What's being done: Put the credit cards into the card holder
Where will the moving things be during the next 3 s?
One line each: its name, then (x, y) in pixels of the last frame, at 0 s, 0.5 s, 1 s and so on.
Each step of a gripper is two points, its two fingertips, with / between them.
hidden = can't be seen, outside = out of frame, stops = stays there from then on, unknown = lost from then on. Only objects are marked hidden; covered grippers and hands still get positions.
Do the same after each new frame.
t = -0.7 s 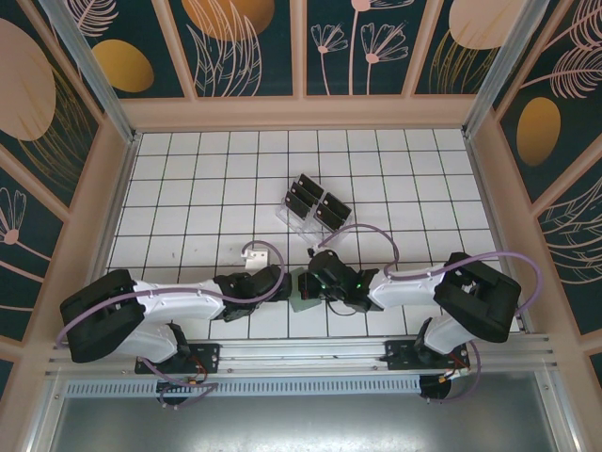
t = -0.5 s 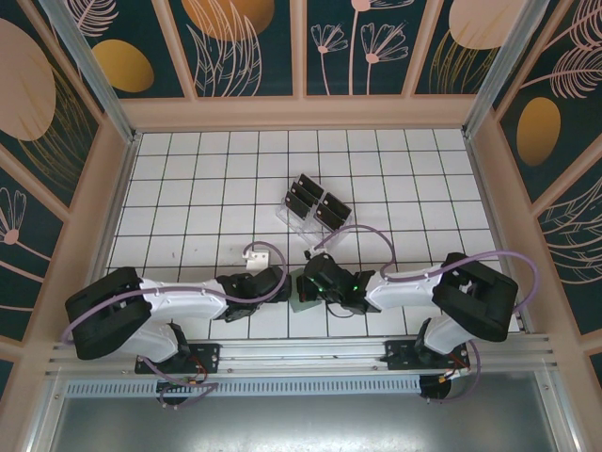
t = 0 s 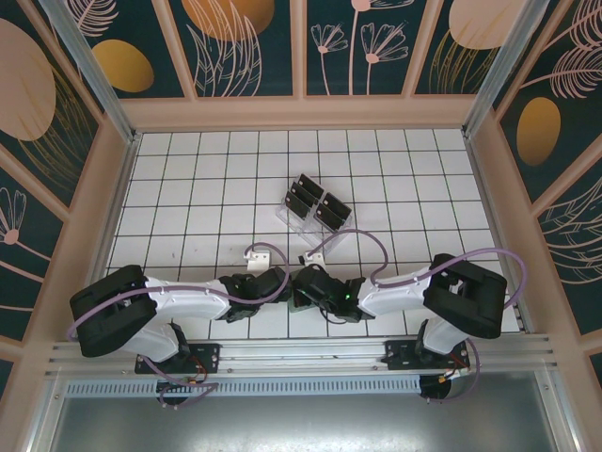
robot's left gripper: (250, 278)/(283, 279) (247, 268)/(280, 267) (215, 207)/(250, 201) (160, 206)/(195, 196) (159, 214)/(193, 206) (158, 209)/(192, 203) (160, 207)/(194, 202)
robot's right gripper: (298, 284)/(298, 284) (297, 269)/(312, 267) (370, 199)/(401, 210) (424, 199)/(455, 214) (417, 214)/(449, 225) (407, 209)/(439, 214) (413, 200)/(445, 208)

